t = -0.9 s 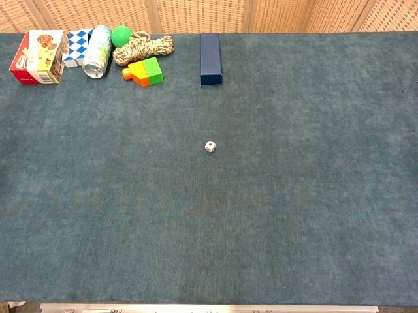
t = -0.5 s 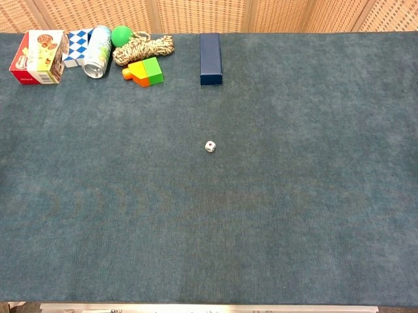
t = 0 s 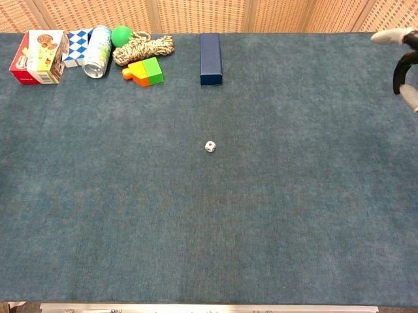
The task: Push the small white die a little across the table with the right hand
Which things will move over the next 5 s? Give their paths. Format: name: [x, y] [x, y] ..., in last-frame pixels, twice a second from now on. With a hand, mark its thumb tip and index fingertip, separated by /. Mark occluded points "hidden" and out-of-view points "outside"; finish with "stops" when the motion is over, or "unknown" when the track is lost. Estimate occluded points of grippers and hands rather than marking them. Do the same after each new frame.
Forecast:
small white die: [210, 147] [210, 147] [210, 147] [210, 147] [210, 147] [210, 147] [219, 151] [220, 156] [222, 159] [224, 162] [224, 164]
white five-fingered robot hand: [402, 87]/[372, 38] [313, 95]/[270, 83] [263, 108]/[227, 104] [233, 123]/[210, 127] [222, 131]/[202, 135] [221, 138]/[203, 142] [235, 140]/[216, 145] [238, 137]/[216, 142] [241, 145]/[219, 150] [249, 143]/[226, 148] [302, 110]/[272, 108]

